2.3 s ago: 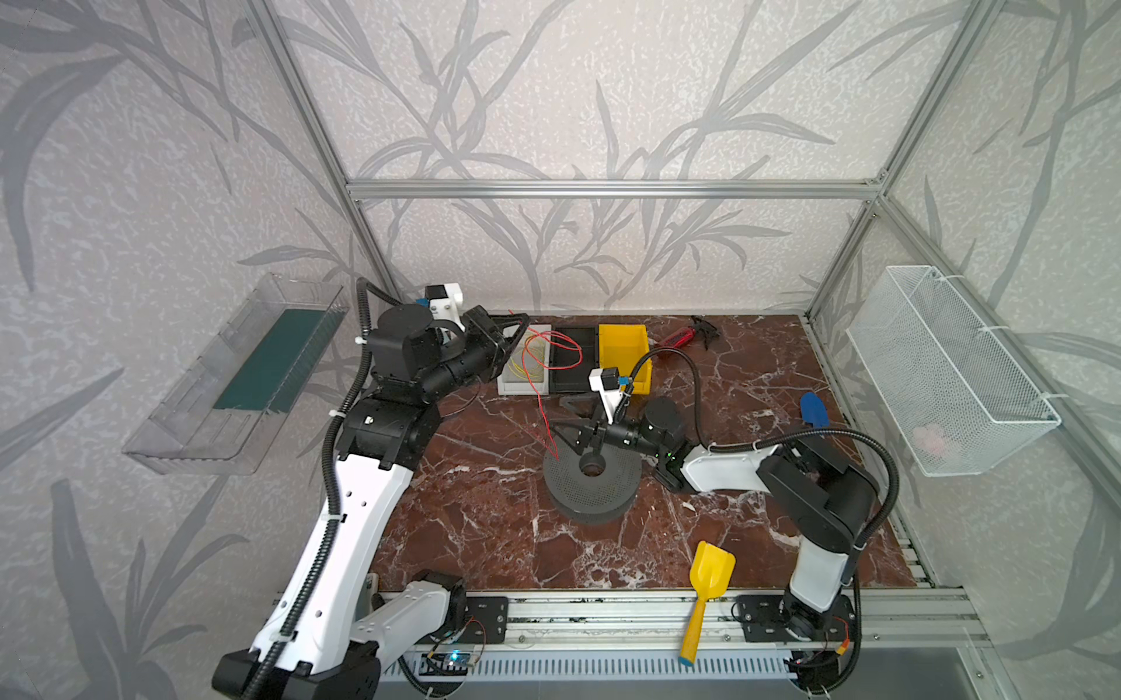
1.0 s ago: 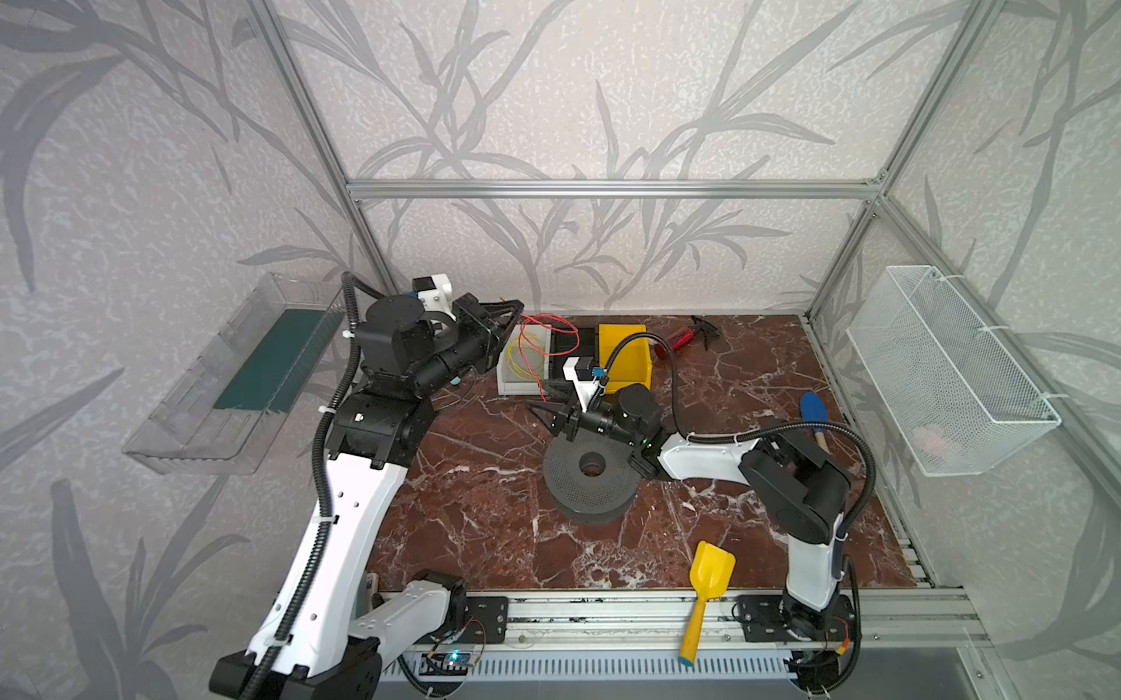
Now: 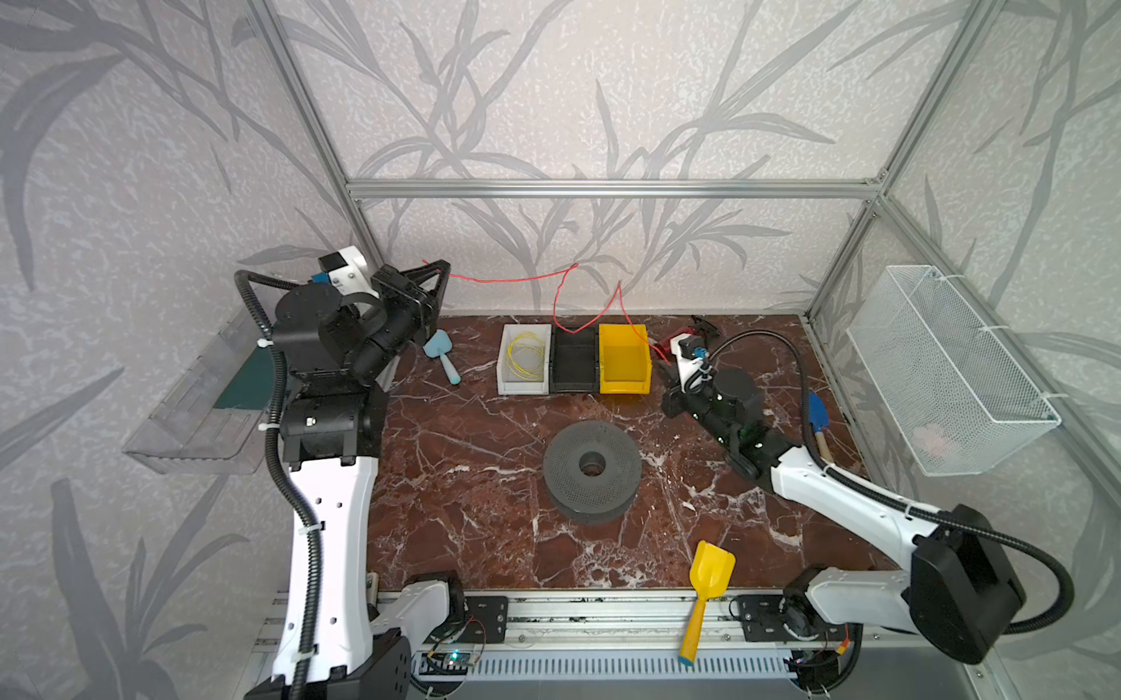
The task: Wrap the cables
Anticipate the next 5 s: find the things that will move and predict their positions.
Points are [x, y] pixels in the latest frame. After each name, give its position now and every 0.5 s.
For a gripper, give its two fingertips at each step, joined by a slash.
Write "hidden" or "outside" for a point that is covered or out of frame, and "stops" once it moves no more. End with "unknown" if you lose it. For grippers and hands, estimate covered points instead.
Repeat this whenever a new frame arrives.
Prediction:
red cable: [575, 301] [578, 325] [595, 304] [601, 327] [606, 324] [598, 324] [594, 324] [600, 326] [620, 344] [640, 356] [645, 365]
robot's left gripper: [442, 264]/[442, 264] [410, 250]/[410, 249] [500, 267]/[500, 267] [555, 274]/[555, 273] [560, 269]/[560, 269] [561, 279]/[561, 279] [552, 276]/[552, 276] [552, 279]/[552, 279] [528, 269]/[529, 269] [462, 239]/[462, 239] [458, 230]/[459, 230]
robot's right gripper: [658, 362]/[658, 362] [745, 410]/[745, 410] [709, 420]/[733, 415] [694, 369]/[724, 349] [631, 387]/[651, 354] [596, 387]/[611, 354] [591, 385]/[606, 355] [581, 372]/[594, 341] [593, 364]/[593, 364] [656, 354]/[656, 354] [670, 382]/[670, 382]

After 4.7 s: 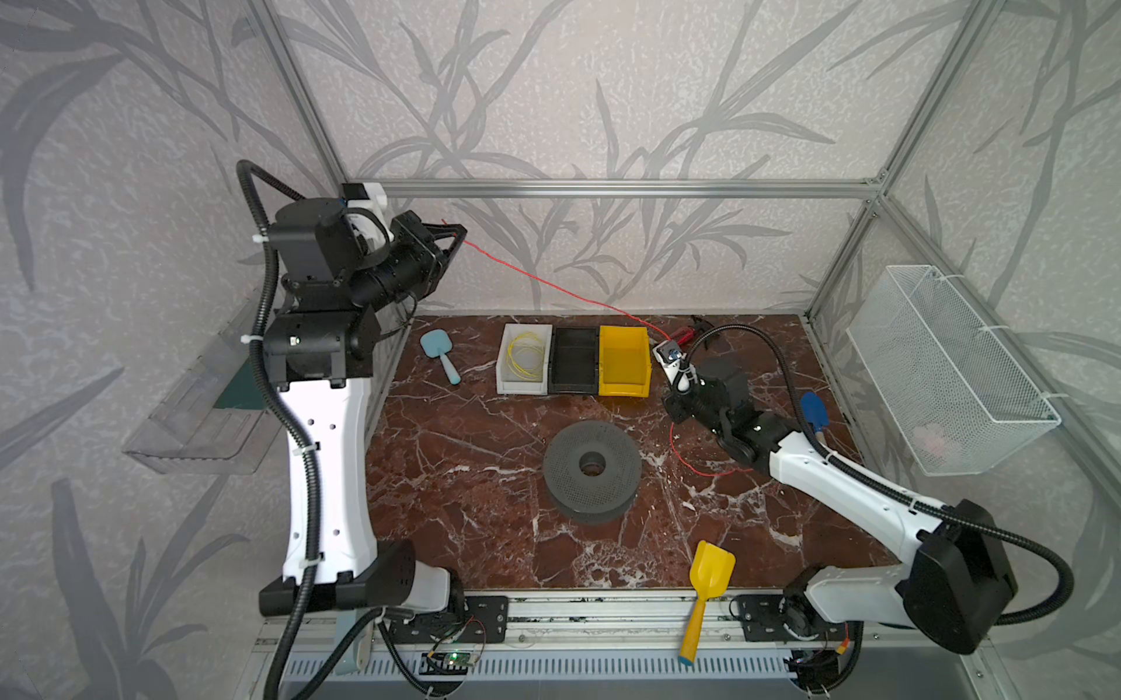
red cable: [645, 359] [645, 371] [614, 397] [601, 411] [613, 412] [610, 409] [602, 404] [593, 395] [584, 384] [573, 365] [571, 359]
robot's left gripper: [455, 228]/[455, 228] [451, 246]/[451, 246] [414, 282]/[433, 262] [476, 324]/[499, 317] [555, 400]/[571, 393] [568, 391]/[585, 387] [560, 361]/[580, 360] [572, 355]/[572, 355] [559, 346]/[559, 346] [558, 315]/[558, 315] [555, 316]/[555, 316]
robot's right gripper: [668, 374]/[668, 374] [661, 395]/[662, 395] [632, 441]/[632, 441] [606, 430]/[606, 430] [591, 430]/[591, 430] [582, 425]/[582, 425] [580, 439]/[580, 439] [579, 447]/[579, 447] [618, 386]/[622, 382] [679, 419]/[689, 399] [696, 435]/[711, 407]

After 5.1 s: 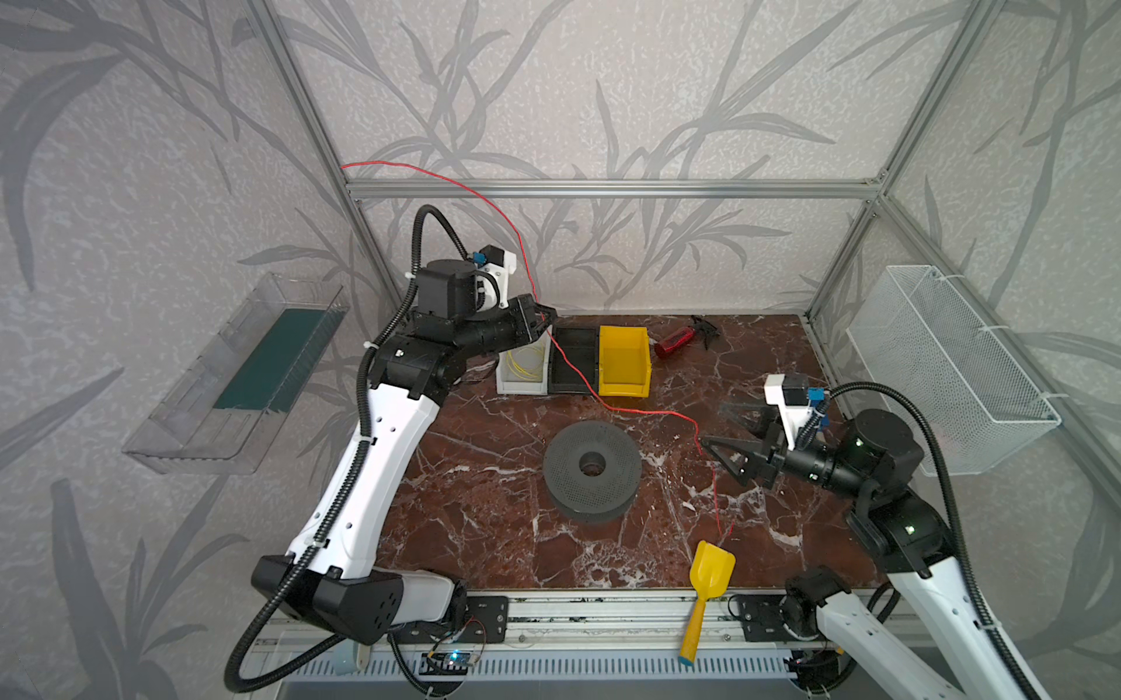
red cable: [571, 359] [574, 357] [580, 356] [582, 340] [584, 347] [601, 391] [619, 435] [622, 449] [620, 438] [617, 441] [603, 433]
robot's left gripper: [555, 314]/[555, 314] [557, 312]/[557, 312] [560, 310]/[560, 310] [509, 280]/[509, 280] [495, 272]/[495, 272] [474, 323]/[490, 304] [564, 405]/[583, 395] [580, 391]/[597, 383] [578, 393]/[600, 383] [591, 386]/[605, 379] [602, 374]/[602, 374]
robot's right gripper: [701, 438]/[716, 408] [685, 453]/[697, 421] [674, 428]/[679, 420] [693, 419]/[693, 419] [670, 426]/[670, 426] [647, 429]/[647, 429] [608, 424]/[608, 424] [594, 425]/[595, 425] [598, 412]/[598, 412] [591, 422]/[591, 422] [589, 425]/[589, 425]

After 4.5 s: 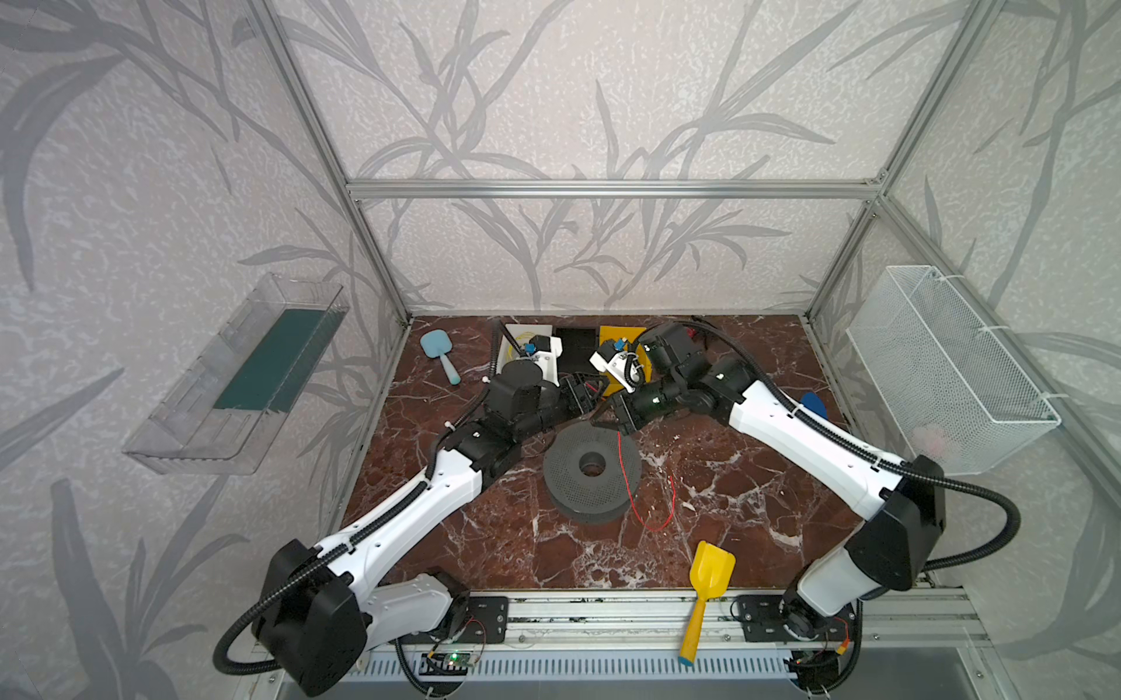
red cable: [617, 441] [601, 432] [577, 423] [560, 422] [557, 422] [554, 422] [556, 423] [536, 393] [538, 392] [542, 401] [562, 404]
robot's left gripper: [593, 384]/[605, 379] [601, 374]/[601, 374] [585, 381]/[585, 381] [572, 373]/[572, 373] [575, 373]/[575, 373] [576, 374]/[576, 374] [575, 374]/[575, 374] [559, 369]/[559, 369] [563, 385]/[563, 385] [569, 385]/[569, 385] [598, 381]/[598, 381]
robot's right gripper: [591, 422]/[591, 422] [588, 425]/[588, 425] [604, 420]/[619, 405] [650, 470]/[670, 452] [631, 467]/[647, 455] [628, 481]/[636, 476] [629, 482]/[629, 482] [714, 414]/[714, 414] [745, 403]/[745, 403] [749, 387]/[765, 400] [673, 380]/[694, 373]

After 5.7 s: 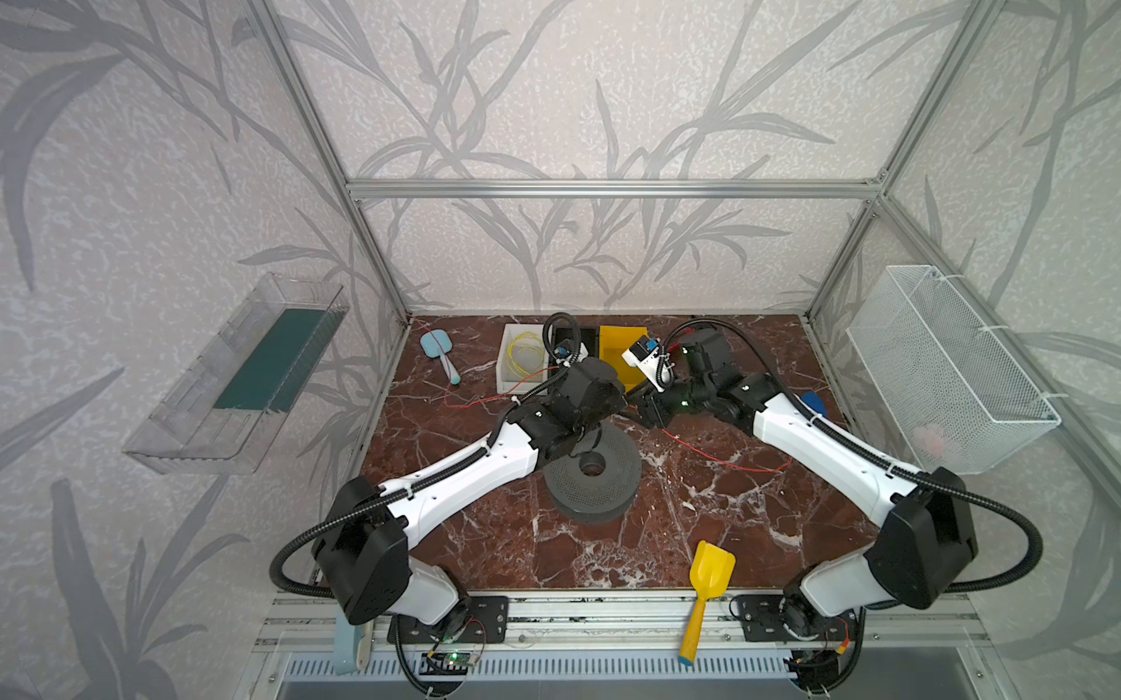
red cable: [595, 406] [620, 409] [624, 397] [620, 384] [625, 389] [635, 400] [627, 402] [634, 405] [634, 415] [609, 420] [565, 419]
robot's left gripper: [615, 385]/[615, 384] [619, 384]/[620, 384] [585, 409]/[622, 400] [485, 404]/[509, 385] [490, 403]/[509, 381] [448, 416]/[463, 390] [460, 385]/[467, 358] [474, 381]/[479, 357] [486, 372]/[488, 361] [482, 359]/[482, 359] [429, 366]/[429, 365]
robot's right gripper: [616, 409]/[626, 397] [616, 405]/[616, 405] [628, 396]/[628, 396] [634, 396]/[634, 396] [648, 412]/[648, 412] [651, 422]/[651, 422] [653, 427]/[653, 427] [654, 429]/[654, 429] [654, 433]/[654, 433] [659, 435]/[659, 435] [640, 422]/[659, 401]

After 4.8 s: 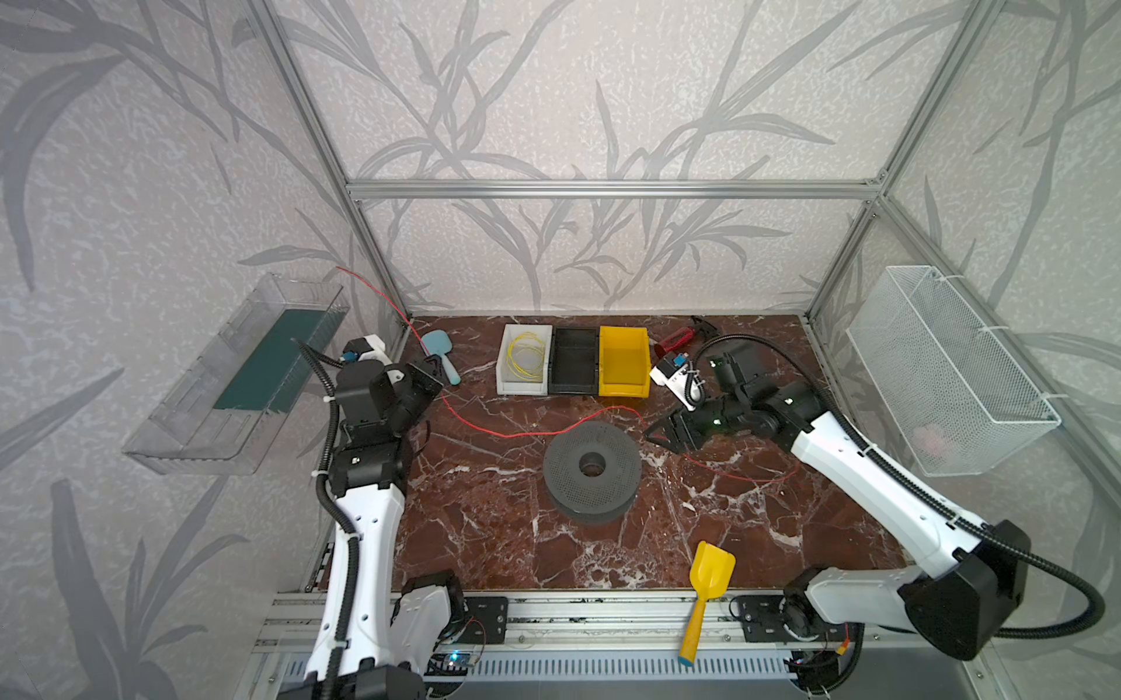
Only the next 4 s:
red cable: [560, 416] [575, 425] [572, 448] [572, 459] [574, 465] [576, 463] [581, 451] [572, 460] [571, 469]
robot's left gripper: [437, 357]/[437, 357] [467, 389]/[467, 389] [488, 397]/[488, 397] [487, 396]/[487, 395] [488, 396]/[488, 395] [489, 396]/[489, 396] [487, 397]/[489, 395] [467, 391]/[502, 377] [484, 379]/[504, 374]
robot's right gripper: [644, 436]/[660, 420] [603, 398]/[621, 365] [514, 454]/[527, 428] [500, 447]/[513, 424] [496, 461]/[506, 436] [495, 464]/[501, 451] [507, 456]/[507, 456] [537, 484]/[537, 483] [566, 513]/[566, 512]

